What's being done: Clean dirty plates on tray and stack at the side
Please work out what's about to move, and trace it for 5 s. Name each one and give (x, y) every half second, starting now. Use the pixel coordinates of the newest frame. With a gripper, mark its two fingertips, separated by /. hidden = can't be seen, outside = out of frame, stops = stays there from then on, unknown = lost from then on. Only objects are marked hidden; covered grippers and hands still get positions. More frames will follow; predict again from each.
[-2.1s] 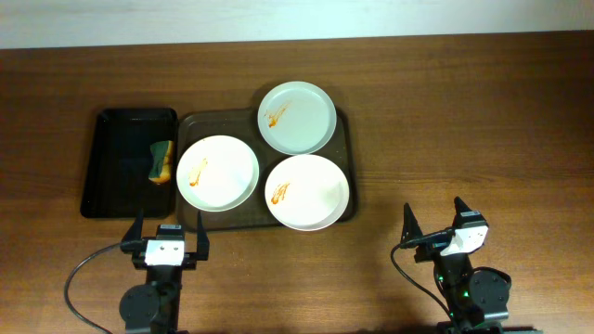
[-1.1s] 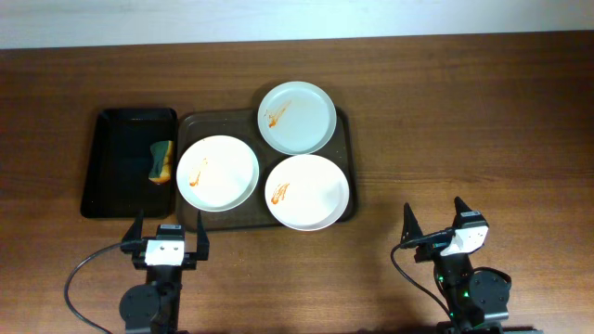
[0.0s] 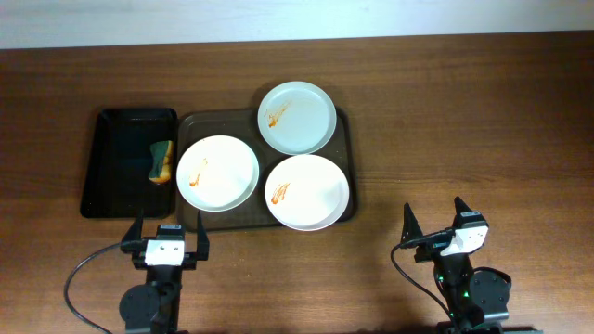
robot's left gripper: (144, 214)/(197, 215) (143, 214)/(196, 215) (150, 208)/(204, 214) (155, 165)/(208, 177) (191, 127)/(232, 137) (105, 140)/(153, 125) (100, 155)/(144, 136) (98, 150)/(142, 131) (102, 153)/(145, 135) (108, 151)/(151, 136) (135, 147)/(151, 144)
robot's right gripper: (407, 205)/(452, 199) (404, 205)/(449, 197) (393, 206)/(436, 187) (385, 153)/(426, 142) (373, 138)/(411, 131) (262, 125)/(300, 119) (246, 151)/(262, 150) (254, 165)/(263, 165) (255, 169)/(256, 169) (245, 171)/(259, 169) (253, 174)/(253, 174)

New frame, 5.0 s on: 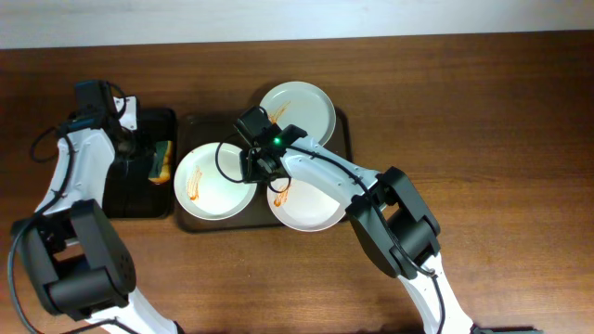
yellow and green sponge: (161, 162) (159, 163) (157, 164) (152, 157) (189, 150) (195, 176) (201, 166) (200, 165) (190, 182) (229, 185) (213, 148)
robot's left gripper: (135, 147)/(151, 144) (151, 156)/(169, 155) (152, 157)/(160, 156) (151, 149)/(151, 149) (187, 145)/(187, 145) (188, 174)/(188, 174) (196, 130)/(196, 130) (210, 175)/(210, 175) (186, 175)/(186, 175) (234, 179)/(234, 179) (189, 168)/(189, 168)

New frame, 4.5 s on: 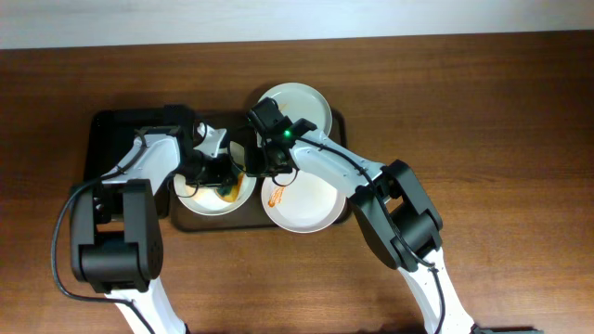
yellow and green sponge: (229, 185) (213, 148) (198, 111) (185, 104) (180, 109) (180, 109) (177, 109) (184, 114) (191, 119) (195, 121) (196, 120)
cream white plate: (214, 177) (214, 177) (214, 177) (211, 180) (264, 122) (239, 79) (362, 83) (382, 109) (403, 135) (415, 150) (415, 150)
pale pink plate: (303, 194) (303, 194) (303, 194) (303, 194) (303, 194) (303, 194) (303, 194) (303, 194) (303, 194) (297, 198) (265, 196)
robot's left gripper: (234, 179)/(234, 179) (189, 168)/(189, 168) (222, 145)/(222, 145) (186, 99)/(186, 99) (181, 105)/(181, 105) (181, 106)/(181, 106) (178, 104)/(178, 104) (177, 102)/(177, 102) (177, 104)/(177, 104) (197, 116)/(197, 116) (197, 115)/(197, 115)
robot's right gripper: (252, 170)/(252, 170) (249, 172)/(249, 173) (251, 171)/(251, 171) (248, 172)/(248, 172) (301, 107)/(301, 107) (269, 89)/(270, 89) (410, 81)/(410, 81) (452, 159)/(453, 159) (378, 125)/(406, 137) (339, 206)/(348, 209) (290, 181)/(291, 181)

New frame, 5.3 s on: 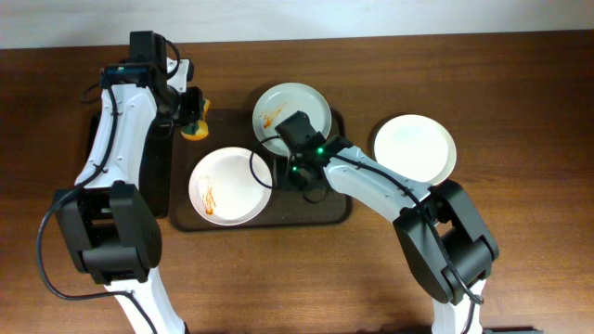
yellow and green sponge: (196, 120) (196, 122) (219, 166) (222, 178) (216, 179) (232, 173) (247, 168) (249, 167) (247, 167) (246, 167) (223, 175)
pale pink plate: (230, 186) (229, 184) (235, 171) (237, 171) (235, 174) (235, 172) (235, 169) (235, 168) (234, 167) (234, 165) (230, 178)
pale blue plate: (292, 119) (292, 119) (295, 118) (298, 117) (305, 117) stops
robot's left gripper: (197, 115)/(197, 115) (197, 115)/(197, 115) (210, 164)/(210, 164) (229, 157)/(229, 157) (221, 180)/(221, 180) (206, 135)/(206, 135) (252, 150)/(252, 150) (224, 177)/(224, 177) (212, 144)/(212, 144) (249, 173)/(249, 173) (211, 158)/(211, 158)
robot's right gripper: (278, 180)/(289, 180) (265, 173)/(265, 173) (273, 169)/(273, 169) (275, 167)/(275, 167) (273, 169)/(273, 169) (270, 165)/(270, 165) (272, 164)/(273, 164) (266, 171)/(266, 171) (270, 167)/(270, 167) (271, 167)/(272, 167) (266, 171)/(266, 171)

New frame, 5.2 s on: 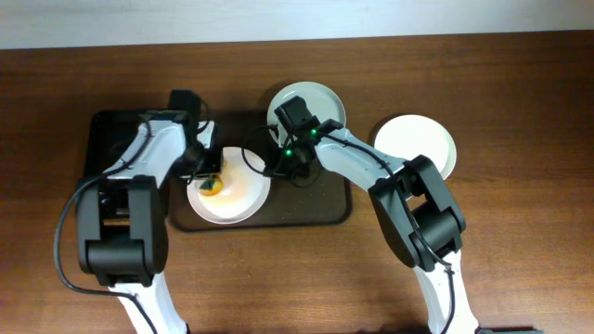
yellow and green sponge: (212, 179) (202, 93) (202, 96) (204, 98) (204, 99) (204, 100) (204, 100) (200, 102) (198, 104) stops
pale pink plate: (228, 185) (239, 178) (272, 136) (285, 115) (320, 117) (399, 130) (416, 149) stops
pale blue plate: (306, 118) (306, 118) (306, 118) (306, 118) (306, 118) (306, 118) (306, 118) (306, 118) (291, 129) (271, 143) (251, 157)
robot's left gripper: (212, 174)/(212, 174) (205, 89)/(205, 89) (204, 91)/(204, 91) (206, 93)/(206, 93) (206, 96)/(206, 96) (206, 96)/(206, 96) (206, 96)/(206, 96) (202, 98)/(202, 98) (201, 98)/(201, 98) (201, 99)/(201, 99) (201, 104)/(201, 104)
robot's right gripper: (266, 173)/(266, 173) (278, 177)/(278, 177) (338, 133)/(338, 133) (325, 124)/(325, 124) (402, 116)/(402, 116) (454, 145)/(454, 146) (413, 127)/(428, 137) (331, 127)/(344, 133) (322, 155)/(324, 155) (287, 151)/(305, 151) (287, 158)/(287, 158)

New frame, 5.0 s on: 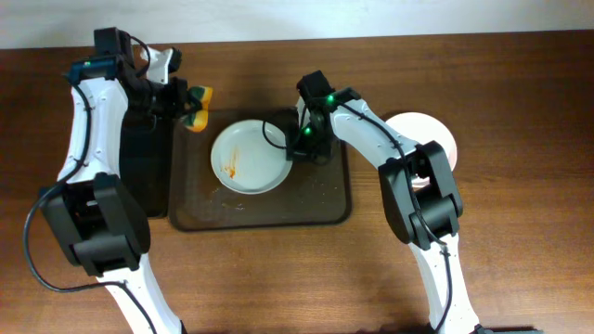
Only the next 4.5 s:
yellow and green sponge: (198, 109) (226, 153) (239, 166) (231, 169) (236, 173) (240, 157) (244, 142) (236, 143) (215, 130) (216, 115)
pale blue plate: (251, 157) (247, 151) (248, 153) (247, 158) (246, 161) (246, 156) (246, 152) (245, 157) (243, 159) (282, 138)
robot's left gripper: (201, 104)/(201, 104) (230, 141)/(230, 141) (244, 161)/(244, 161) (222, 144)/(222, 144) (239, 156)/(239, 156) (213, 146)/(213, 146) (244, 177)/(244, 177) (226, 133)/(226, 133) (237, 150)/(237, 150) (214, 109)/(214, 109)
robot's right gripper: (287, 158)/(287, 158) (283, 154)/(283, 154) (283, 154)/(284, 154) (282, 154)/(282, 154) (283, 154)/(283, 155) (277, 158)/(277, 158) (280, 159)/(280, 159) (281, 155)/(281, 155) (280, 158)/(280, 158) (324, 144)/(324, 144)

